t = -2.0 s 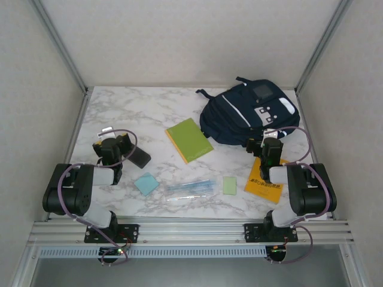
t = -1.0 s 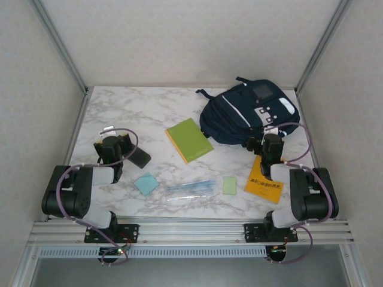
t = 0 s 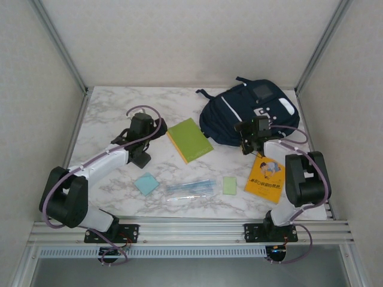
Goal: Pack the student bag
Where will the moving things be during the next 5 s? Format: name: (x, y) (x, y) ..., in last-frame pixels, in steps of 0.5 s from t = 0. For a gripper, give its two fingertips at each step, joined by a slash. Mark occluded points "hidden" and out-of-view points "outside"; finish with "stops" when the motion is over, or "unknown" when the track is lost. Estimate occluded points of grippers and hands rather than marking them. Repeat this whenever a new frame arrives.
navy backpack: (248, 114) (241, 105) (223, 106) (219, 108) (218, 109) (217, 109) (216, 107) (209, 104) (204, 104) (204, 104) (208, 105)
left gripper: (157, 128)/(163, 121) (163, 124)/(169, 117) (174, 123)/(181, 111) (178, 130)/(188, 114) (180, 128)/(187, 117) (181, 123)/(185, 117) (181, 113)/(183, 109) (187, 123)/(190, 117) (210, 142)/(213, 134) (209, 135)/(215, 130) (198, 139)/(203, 136)
right gripper: (236, 127)/(244, 151) (223, 117)/(230, 128) (204, 116)/(212, 125) (198, 118)/(208, 127) (207, 120)/(217, 133) (228, 124)/(238, 141) (234, 124)/(239, 133) (228, 117)/(231, 126) (224, 116)/(227, 124) (224, 116)/(227, 125) (229, 117)/(232, 125)

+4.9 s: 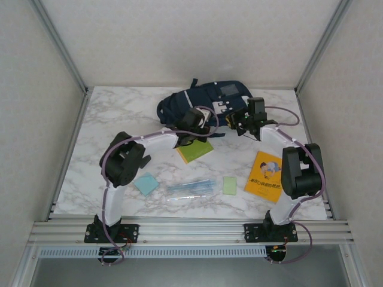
navy backpack: (205, 104) (217, 108) (226, 111) (233, 113) (233, 114) (231, 115) (228, 117) (222, 117) (220, 116) (222, 115) (224, 115)
green notebook with orange spine: (189, 141) (191, 143) (193, 148) stops
left gripper: (202, 139)/(207, 135) (181, 141)/(186, 138) (206, 136)/(211, 133) (218, 139)/(223, 136) (216, 147)/(221, 144) (201, 145)/(206, 142) (188, 148)/(193, 145) (192, 150)/(197, 148) (201, 150)/(206, 148) (207, 150)/(213, 148) (208, 148)/(214, 146)
right gripper: (227, 118)/(230, 126) (238, 114)/(243, 121) (241, 109)/(254, 127) (232, 124)/(241, 146) (227, 133)/(232, 145) (225, 133)/(231, 141) (228, 133)/(232, 139) (234, 119)/(242, 128) (235, 118)/(244, 128) (233, 133)/(239, 142) (232, 144)/(236, 152)

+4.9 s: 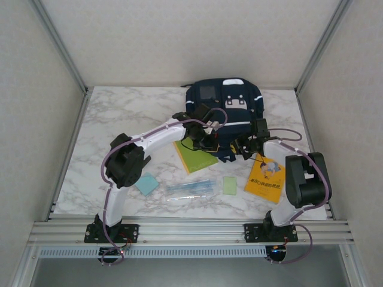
green notebook with orange spine: (194, 150) (194, 150) (194, 150) (194, 150) (194, 150) (194, 150) (194, 150) (190, 148) (189, 148) (189, 144) (187, 141)
left gripper: (212, 151)/(218, 148) (191, 139)/(196, 137) (185, 125)/(189, 123) (179, 124)/(183, 120) (178, 137)/(181, 131) (177, 147)/(181, 140) (179, 148)/(183, 142) (178, 148)/(182, 142) (177, 149)/(180, 144) (182, 151)/(185, 146) (184, 152)/(186, 147)
right gripper: (231, 145)/(235, 153) (234, 141)/(239, 148) (231, 138)/(237, 146) (232, 137)/(238, 144) (218, 143)/(221, 150) (208, 149)/(207, 156) (209, 152)/(209, 160) (203, 152)/(202, 160) (200, 151)/(199, 159) stops

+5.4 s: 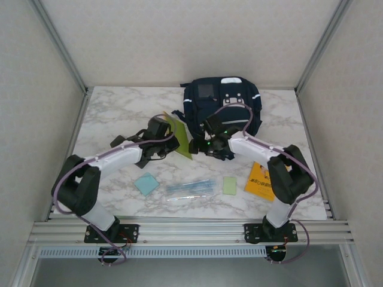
green notebook with orange spine: (178, 136) (171, 104) (174, 105) (184, 108) (242, 116) (271, 126) (274, 130) (277, 129) (275, 128) (262, 129) (242, 120)
left gripper: (176, 147)/(178, 143) (175, 119)/(177, 115) (178, 118)/(181, 114) (182, 116)/(184, 112) (203, 121)/(204, 113) (214, 132)/(220, 125) (215, 142)/(222, 136) (214, 139)/(219, 135) (214, 130)/(218, 127) (214, 113)/(218, 110) (214, 107)/(218, 104)
right gripper: (191, 143)/(190, 152) (190, 121)/(203, 136) (190, 113)/(193, 131) (197, 117)/(197, 124) (248, 122)/(248, 127) (275, 132)/(274, 137) (280, 136)/(279, 141) (282, 135)/(281, 140) (281, 135)/(279, 140) (271, 135)/(271, 140) (251, 127)/(250, 131)

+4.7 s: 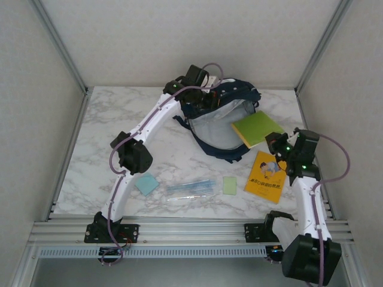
navy backpack: (220, 117) (220, 117) (221, 118) (216, 118) (211, 119) (205, 120) stops
green notebook with orange spine: (257, 129) (232, 114) (221, 108) (217, 108) (212, 109) hidden hidden hidden hidden hidden hidden
yellow illustrated book: (267, 177) (267, 177) (267, 177) (267, 177) (267, 177) (267, 177) (263, 175) (263, 175) (263, 175) (254, 167) (253, 163)
left gripper: (214, 106)/(218, 103) (214, 107)/(218, 104) (213, 110)/(218, 107) (205, 116)/(210, 113) (197, 121)/(202, 118) (189, 130)/(194, 126) (215, 150)/(220, 143) (236, 160)/(239, 152) (245, 160)/(247, 153) (243, 163)/(246, 156) (240, 161)/(243, 154)
right gripper: (267, 136)/(267, 141) (241, 121)/(239, 125) (230, 117)/(228, 122) (241, 134)/(248, 143) (253, 151)/(268, 164) (264, 165)/(284, 184) (254, 161)/(272, 182) (257, 164)/(276, 184) (260, 167)/(278, 185) (254, 161)/(270, 182) (255, 158)/(265, 174)

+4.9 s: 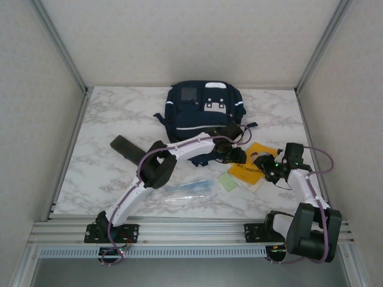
yellow illustrated book: (254, 166) (246, 152) (238, 138) (227, 138) (227, 141) (221, 121) (209, 107) (206, 104) (217, 103) (259, 110) (264, 126)
left gripper: (243, 163)/(245, 156) (228, 153)/(236, 144) (213, 143)/(227, 131) (206, 142)/(219, 127) (208, 139)/(216, 129) (205, 118)/(208, 113) (195, 109)/(198, 105) (191, 113)/(194, 104) (191, 119)/(194, 106) (199, 125)/(203, 117) (205, 141)/(211, 135)
right gripper: (256, 161)/(267, 178) (251, 146)/(259, 159) (246, 132)/(251, 140) (234, 130)/(239, 138) (232, 137)/(242, 150) (231, 131)/(242, 152) (213, 117)/(217, 140) (208, 114)/(211, 129) (218, 114)/(220, 122) (256, 121)/(258, 126) (263, 134)/(265, 139)

